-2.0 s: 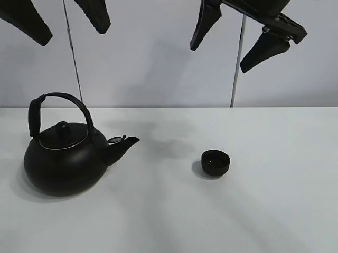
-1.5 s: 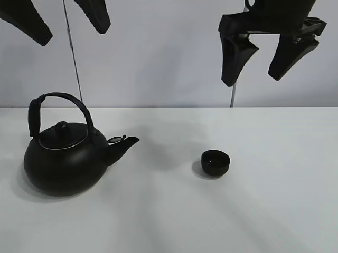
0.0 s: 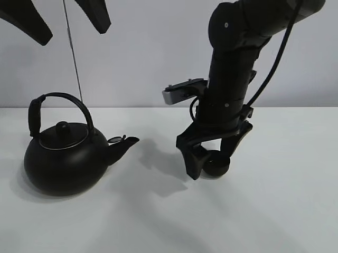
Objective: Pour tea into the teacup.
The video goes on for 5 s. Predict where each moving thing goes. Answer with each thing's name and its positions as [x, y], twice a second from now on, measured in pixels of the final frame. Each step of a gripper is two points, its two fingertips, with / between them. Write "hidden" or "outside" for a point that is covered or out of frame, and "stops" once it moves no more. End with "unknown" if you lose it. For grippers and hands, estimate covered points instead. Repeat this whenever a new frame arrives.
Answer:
small black teacup: [215, 163] [214, 165] [211, 160] [206, 148] [189, 154] [173, 162] [169, 169] stops
right gripper: [194, 178]/[226, 157] [200, 177]/[225, 162] [201, 173]/[222, 161] [195, 161]/[216, 150] [179, 168]/[199, 155] [165, 176]/[184, 163] [160, 184]/[179, 170] [159, 183]/[178, 169] [156, 185]/[184, 165] [167, 167]/[207, 147] [211, 53]/[259, 67]

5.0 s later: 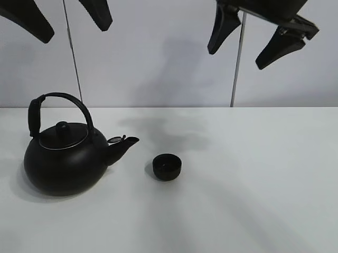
left gripper: [48, 41]/[106, 29] [48, 41]/[106, 29] [48, 41]/[106, 29] [48, 40]/[106, 29] [48, 40]/[106, 29] [28, 27]/[84, 29] [14, 56]/[54, 56] [20, 91]/[47, 86] [31, 117]/[50, 109] [39, 133]/[54, 123] [41, 126]/[56, 112]
right gripper: [211, 53]/[259, 67] [218, 53]/[267, 69] [219, 53]/[268, 70] [220, 57]/[270, 73] [220, 60]/[270, 75] [216, 49]/[265, 64] [213, 30]/[259, 45] [212, 23]/[258, 39] stops

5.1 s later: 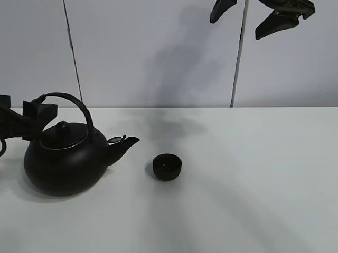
black teapot: [70, 153] [69, 153] [66, 153] [77, 136] [98, 130] [105, 132] [106, 130] [106, 128] stops
left gripper: [41, 124]/[57, 111] [54, 136]/[57, 119] [51, 138]/[50, 117] [63, 120]/[62, 99] [85, 114]/[86, 93] [96, 116]/[97, 94] [99, 116]/[100, 93] [101, 117]/[102, 91] stops

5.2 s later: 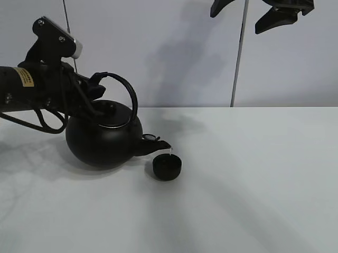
black teapot: [108, 129] [94, 119] [82, 134] [83, 145] [83, 151] stops
left gripper: [103, 117]/[105, 91] [85, 101]/[81, 84] [72, 116]/[64, 99] [73, 129]/[66, 110] [70, 136]/[65, 116] [68, 134]/[69, 116] [49, 119]/[60, 108] [25, 70]/[55, 67] outside [36, 11]/[98, 4] [47, 26]/[108, 16]
right gripper: [212, 16]/[257, 32] [212, 16]/[257, 32] [212, 16]/[257, 32] [212, 16]/[257, 32] [212, 16]/[257, 32] [212, 16]/[257, 32] [212, 16]/[257, 32] [212, 16]/[257, 32] [212, 16]/[257, 32] [205, 36]/[252, 59] [202, 47]/[251, 73]

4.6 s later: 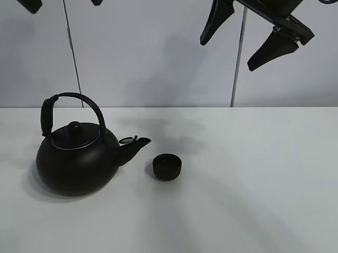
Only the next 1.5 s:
left gripper: [36, 11]/[98, 4] [50, 31]/[111, 21] [52, 31]/[114, 17] [54, 31]/[117, 14]

